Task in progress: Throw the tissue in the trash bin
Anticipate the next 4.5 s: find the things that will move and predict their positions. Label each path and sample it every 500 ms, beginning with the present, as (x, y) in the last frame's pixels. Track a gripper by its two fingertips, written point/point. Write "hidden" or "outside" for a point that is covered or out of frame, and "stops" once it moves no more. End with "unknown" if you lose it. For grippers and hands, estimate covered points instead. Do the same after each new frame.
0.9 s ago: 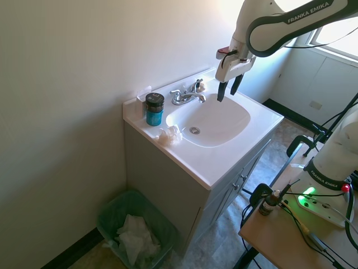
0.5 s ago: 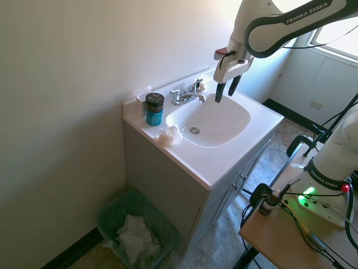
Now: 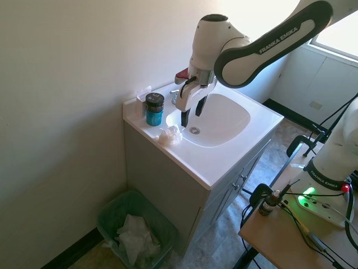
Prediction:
crumpled white tissue: (169, 136) (169, 136) (169, 136) (167, 134) (165, 132) (163, 131) (149, 149) (143, 167) (139, 192) (136, 229)
gripper: (199, 113)/(187, 122) (184, 127)/(172, 139) (178, 131)/(165, 143) (176, 132)/(166, 141) (172, 134)/(168, 138) (163, 132)/(163, 132) (149, 147)/(149, 147) (142, 167)/(142, 167) (143, 166)/(139, 171) (150, 141)/(139, 151)

